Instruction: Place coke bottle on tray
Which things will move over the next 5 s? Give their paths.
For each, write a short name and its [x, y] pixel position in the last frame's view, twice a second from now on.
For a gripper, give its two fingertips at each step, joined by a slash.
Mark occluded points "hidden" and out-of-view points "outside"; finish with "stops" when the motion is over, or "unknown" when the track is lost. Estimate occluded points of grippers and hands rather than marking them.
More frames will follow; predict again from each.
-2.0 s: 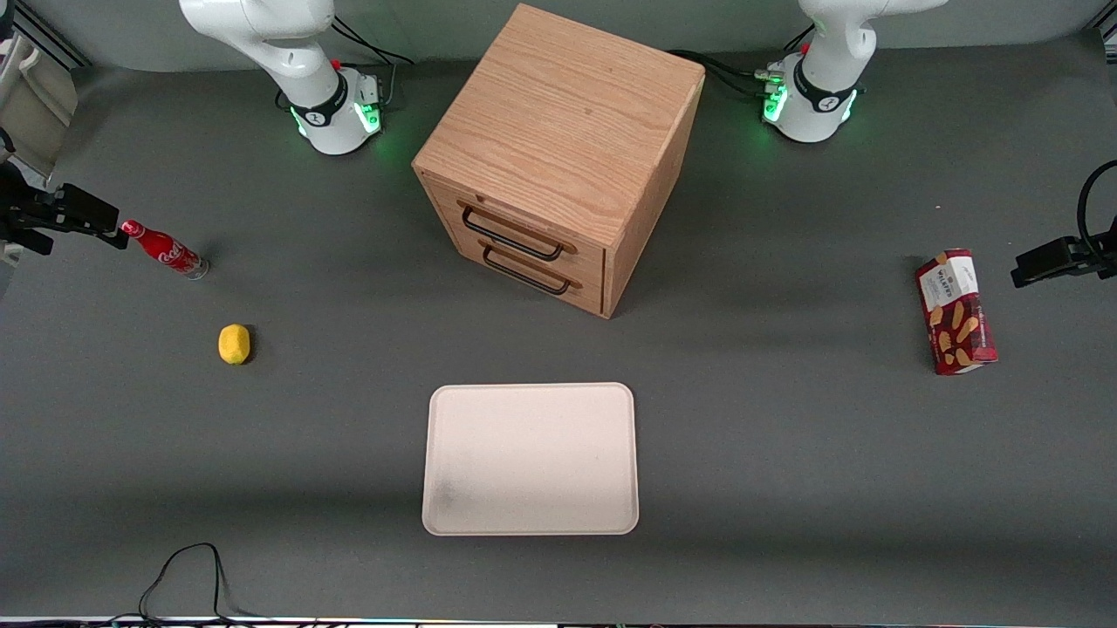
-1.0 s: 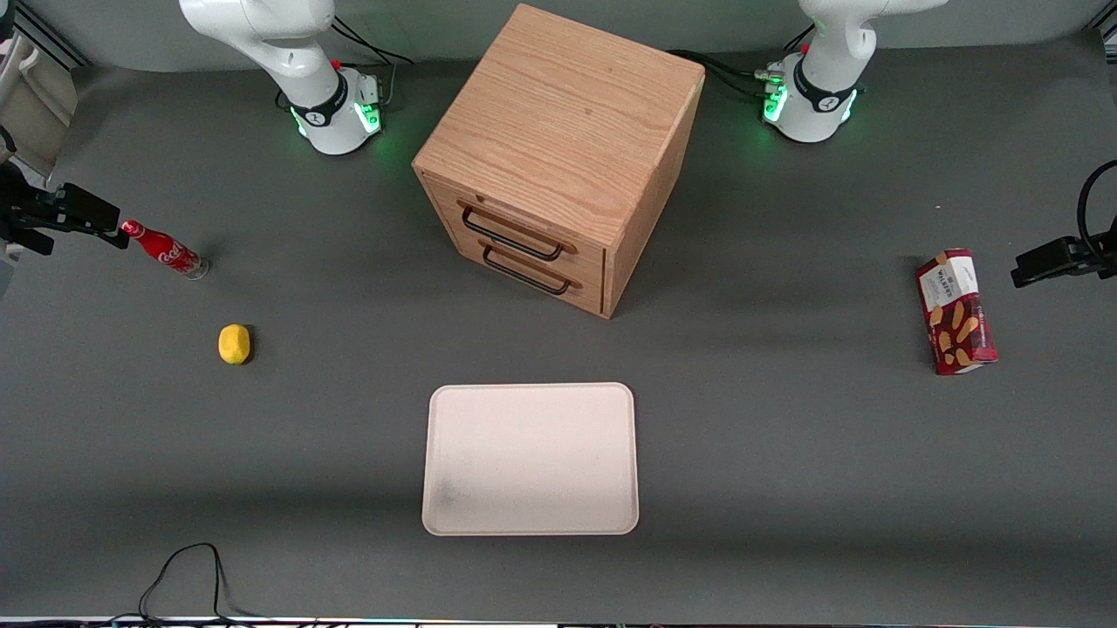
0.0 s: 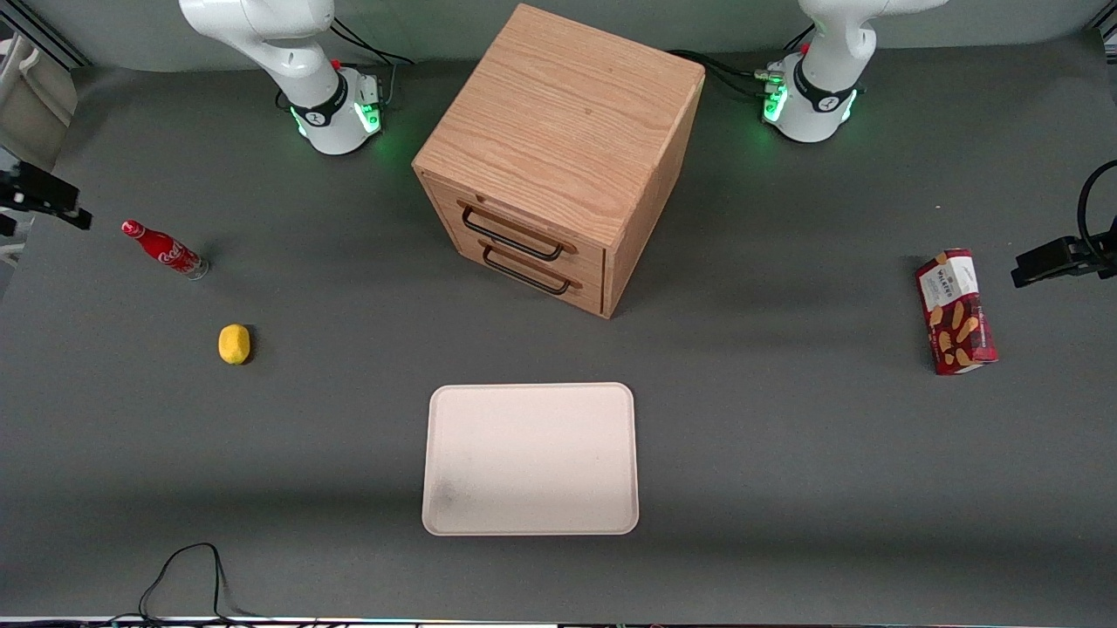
gripper: [19, 231]/[89, 225] outside/[14, 159] outside/[10, 122] outside/[30, 130] [30, 189]/[85, 180] [73, 218]/[123, 209] [100, 230]/[147, 221] [114, 233]/[159, 225] [118, 237]/[163, 227] [125, 239]/[160, 232] [137, 239]/[153, 236]

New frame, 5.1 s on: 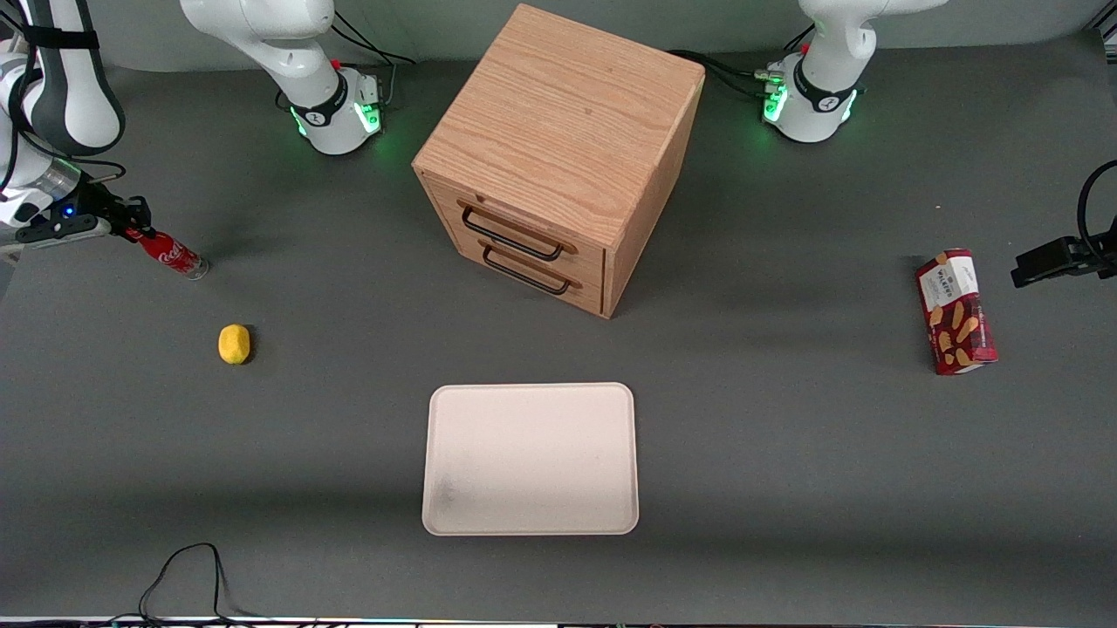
red coke bottle: [169, 253] [111, 232] [53, 211] [81, 254] [201, 337] [356, 393] [408, 427] [434, 454] [433, 473] [437, 478] [438, 481]
gripper: [137, 239]/[153, 236] [93, 232]/[110, 227] outside/[13, 184] [20, 228]/[42, 222] [156, 339]/[178, 331] [325, 395]/[347, 389] [397, 403]/[418, 399] [409, 446]/[428, 443] [408, 465]/[426, 462] [411, 467]/[429, 464] [393, 468]/[442, 459]

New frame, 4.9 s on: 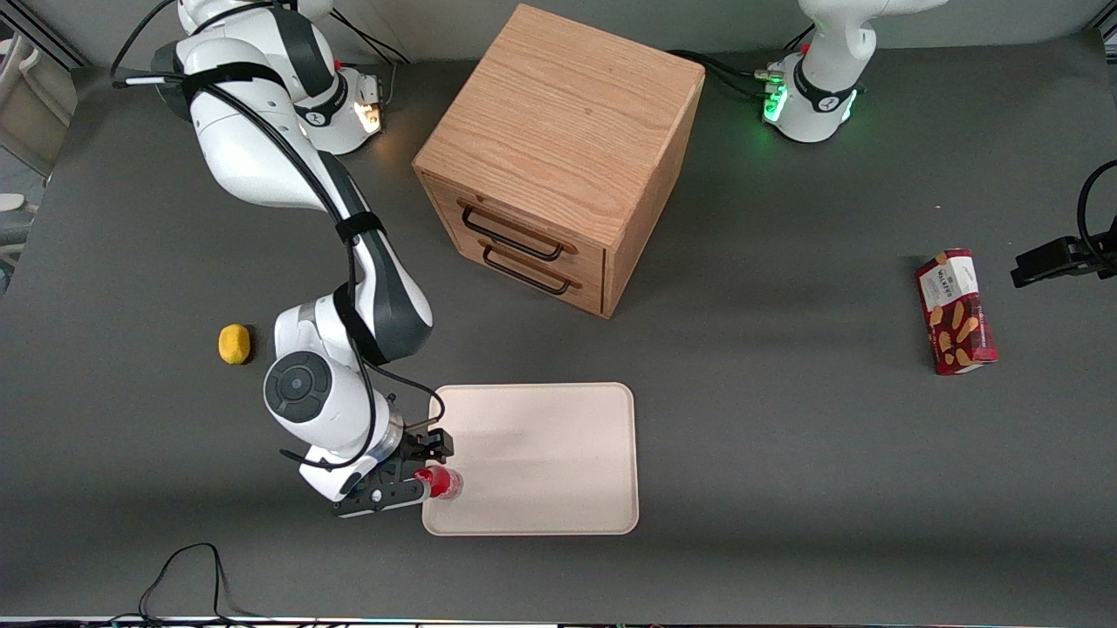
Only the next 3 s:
gripper: [396, 468]/[441, 459] [365, 440]/[422, 432] [214, 307]/[282, 307] [78, 218]/[144, 216] [57, 232]/[120, 230] [65, 249]/[129, 246] [64, 252]/[130, 250]

